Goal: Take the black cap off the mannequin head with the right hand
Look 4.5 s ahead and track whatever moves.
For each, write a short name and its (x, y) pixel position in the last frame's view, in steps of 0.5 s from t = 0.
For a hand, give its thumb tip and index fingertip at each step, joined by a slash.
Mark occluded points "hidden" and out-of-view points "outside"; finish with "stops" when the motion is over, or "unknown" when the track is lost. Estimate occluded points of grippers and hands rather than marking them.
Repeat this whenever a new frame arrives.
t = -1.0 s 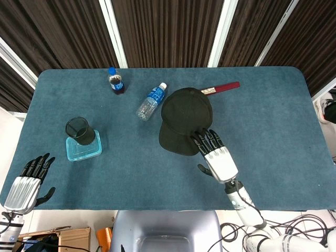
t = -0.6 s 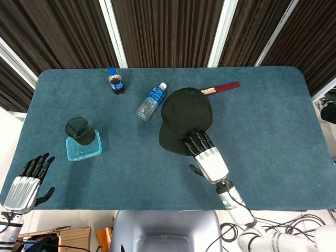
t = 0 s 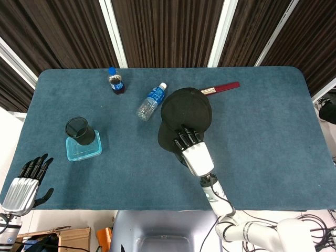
black baseball cap: (185, 120) (184, 119) (183, 118) (183, 110) (205, 85) (249, 90) (244, 127) (240, 142) (240, 156) (239, 156)
right robot hand: (176, 150)/(175, 140) (182, 146)/(180, 138) (185, 145)/(182, 138) (186, 138)/(181, 131) (203, 119)/(197, 110) (244, 118)/(240, 110) (238, 144)/(234, 139) (228, 161)/(221, 148) (237, 185)/(232, 170) (261, 201)/(252, 167)

